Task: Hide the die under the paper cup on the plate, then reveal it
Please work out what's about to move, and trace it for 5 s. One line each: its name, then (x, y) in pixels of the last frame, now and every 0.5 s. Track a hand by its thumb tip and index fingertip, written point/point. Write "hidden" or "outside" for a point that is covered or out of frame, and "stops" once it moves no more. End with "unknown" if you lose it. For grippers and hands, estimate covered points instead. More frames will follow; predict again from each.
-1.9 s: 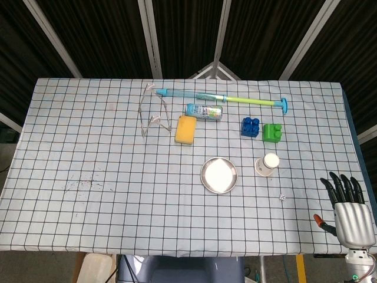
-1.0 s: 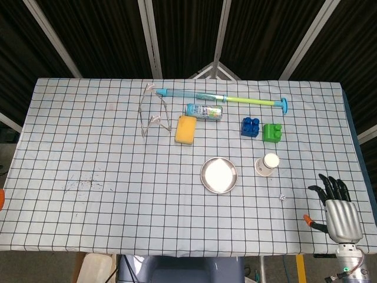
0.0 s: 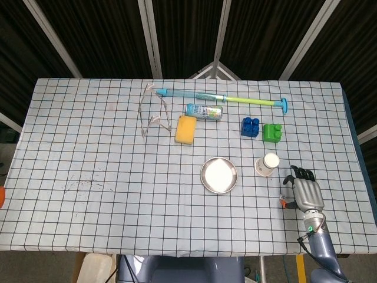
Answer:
small white die: (282, 198) (282, 198) (282, 198) (283, 197) (283, 196) (283, 196) (283, 192) (289, 178) (251, 165) (221, 175) (220, 176)
right robot hand: (282, 201)/(284, 183) (281, 203)/(283, 187) (281, 200)/(284, 189) (282, 200)/(285, 191) (283, 199)/(284, 193) (283, 199)/(284, 193) (283, 195)/(285, 189) (289, 182)/(290, 175) (251, 169)/(252, 161) (222, 179)/(221, 172) (220, 180)/(220, 173)
left robot hand: (2, 188)/(2, 165) (5, 187)/(6, 165) (5, 187)/(6, 165) (7, 187)/(9, 165) (7, 187)/(9, 165) (7, 187)/(9, 165) (7, 187)/(9, 165) (5, 187)/(7, 165) stops

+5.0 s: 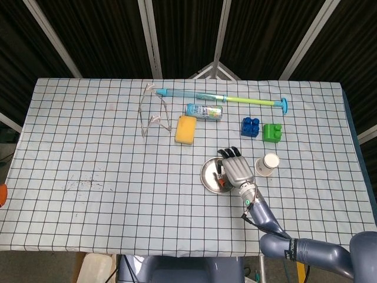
white paper cup: (267, 165) (267, 165) (267, 165) (267, 165) (267, 165) (267, 165) (266, 165) (266, 165) (267, 165) (266, 165) (242, 168)
right robot hand: (220, 180)/(220, 173) (223, 182)/(218, 161) (239, 173)/(234, 139) (268, 171)/(266, 140) (275, 173)/(273, 147) (273, 172)/(272, 152) (270, 172)/(269, 153) (267, 172)/(265, 153) (269, 170)/(267, 154) (268, 169)/(267, 153) (246, 173)/(242, 157)
left robot hand: (4, 186)/(5, 163) (3, 185)/(4, 163) (2, 186)/(3, 163) (5, 186)/(7, 165) (7, 186)/(9, 165) (8, 186)/(11, 166) (7, 186)/(10, 167) (6, 186)/(10, 167) (7, 186)/(11, 167) (8, 186)/(12, 168) (5, 186)/(8, 169)

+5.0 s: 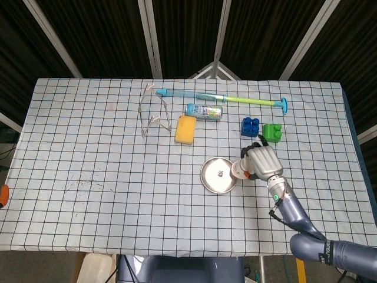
white paper cup: (242, 168) (229, 171) (221, 173) (219, 174) (223, 175) (224, 175) (225, 175) (225, 176) (224, 177) (223, 176) (221, 176)
right robot hand: (246, 173)/(242, 157) (231, 177)/(227, 162) (222, 179)/(218, 165) (221, 180)/(217, 167) (223, 181)/(218, 167) (226, 184)/(218, 162) (231, 186)/(222, 161) (230, 186)/(224, 165) (229, 184)/(223, 166) (227, 183)/(222, 165) (225, 183)/(220, 166)

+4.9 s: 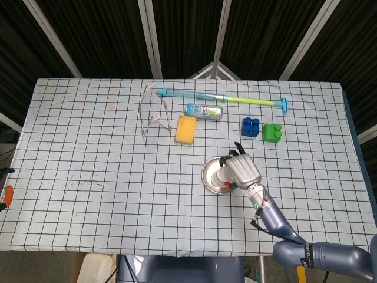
white paper cup: (222, 177) (217, 175) (220, 170) (223, 167) (227, 174) (212, 179) (206, 175) (211, 170) (217, 171) (215, 176) (204, 175)
round metal plate: (220, 176) (219, 175) (219, 173) (220, 172) (223, 174) (214, 178) (209, 177) (210, 175) (213, 173) (215, 174) (209, 177)
right robot hand: (226, 183)/(221, 166) (220, 181)/(215, 164) (222, 176)/(218, 159) (225, 174)/(222, 157) (230, 181)/(226, 164) (215, 186)/(210, 169) (208, 182)/(203, 165) (214, 177)/(209, 161) (220, 178)/(216, 161) (218, 184)/(213, 167) (207, 182)/(202, 166)

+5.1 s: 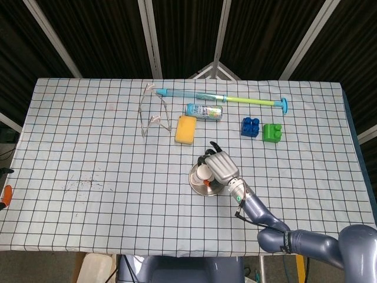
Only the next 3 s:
white paper cup: (202, 175) (211, 166) (226, 158) (259, 152) (262, 155) stops
right robot hand: (205, 182)/(200, 165) (214, 174)/(210, 157) (228, 166)/(224, 149) (260, 159)/(259, 143) (263, 162)/(262, 146) (270, 171)/(268, 141) (274, 176)/(272, 138)

